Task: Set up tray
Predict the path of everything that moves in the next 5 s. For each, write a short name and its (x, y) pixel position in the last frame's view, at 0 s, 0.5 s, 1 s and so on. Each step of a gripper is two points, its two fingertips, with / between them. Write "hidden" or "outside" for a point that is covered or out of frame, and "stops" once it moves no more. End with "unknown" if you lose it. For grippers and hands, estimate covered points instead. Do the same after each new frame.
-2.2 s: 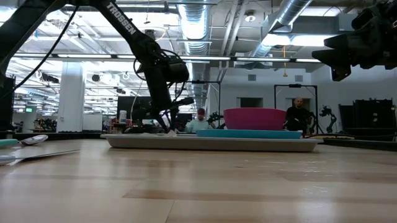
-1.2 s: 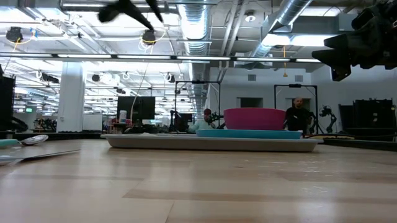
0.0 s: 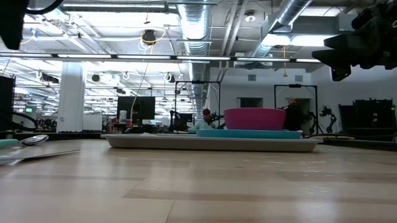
robot's left gripper: outside/(8, 50) outside outside (79, 11)/(96, 4) outside (119, 32)/(132, 29) (115, 37)/(128, 35) (107, 50)/(121, 50) (66, 54)/(83, 58) outside outside/(14, 87)

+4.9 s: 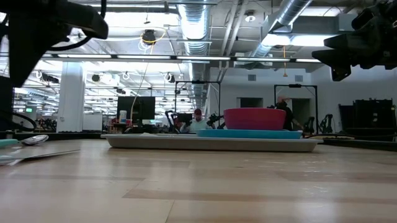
robot's left gripper: outside/(10, 87) outside/(16, 88) (39, 88)/(64, 87) (77, 85)/(95, 79) (55, 86)/(77, 82) outside outside outside outside outside outside

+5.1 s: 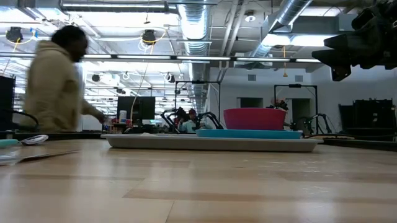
metal fork: hidden hidden hidden hidden (86, 79) (103, 89) (131, 106) (138, 117) (139, 127) (142, 131) (144, 133)
robot's left gripper: outside outside outside outside (47, 81)/(47, 81) (115, 90)/(114, 91) (139, 102)/(139, 102) (132, 120)/(132, 120) (138, 124)/(138, 124) (144, 122)/(142, 122) (159, 114)/(154, 117)

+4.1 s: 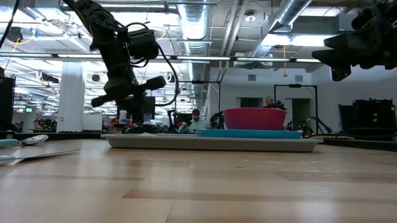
metal fork: (140, 129) (142, 131) (145, 133) (148, 135) stops
spoon with teal handle: (21, 141) (21, 141) (21, 141) (21, 141) (21, 141) (21, 141) (21, 141) (21, 141) (22, 141) (24, 142) (89, 106)
robot's left gripper: (142, 122)/(142, 122) (145, 122)/(142, 123) (167, 106)/(163, 109) (159, 75)/(163, 76) (76, 91)/(82, 93) (25, 108)/(34, 110) (11, 124)/(21, 127) (3, 121)/(20, 126) outside/(9, 152) (3, 150)/(7, 150) (94, 107)/(97, 107)

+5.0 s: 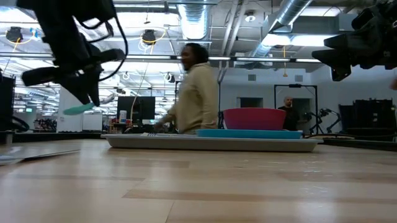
spoon with teal handle: (89, 106) (112, 114) (134, 123) (153, 130) (154, 134) stops
robot's left gripper: (94, 107)/(97, 107) (147, 102)/(149, 101) (159, 124)/(161, 124) (152, 129)/(155, 129) (150, 130)/(156, 129) (162, 97)/(168, 96) (134, 55)/(145, 51) (33, 118)/(55, 116) outside/(30, 129) outside/(10, 130) outside

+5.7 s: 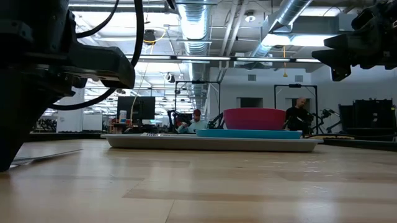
knife with grey handle: (27, 159) (76, 110) (114, 112) (152, 114) (171, 124) (166, 129) (161, 133) stops
robot's left gripper: outside (97, 113)/(99, 113) (154, 84)/(155, 84) (172, 101)/(173, 101) (171, 125)/(171, 125) (168, 129)/(168, 129) (163, 136)/(164, 136) (162, 136)/(169, 137) (192, 80)/(199, 78) outside outside

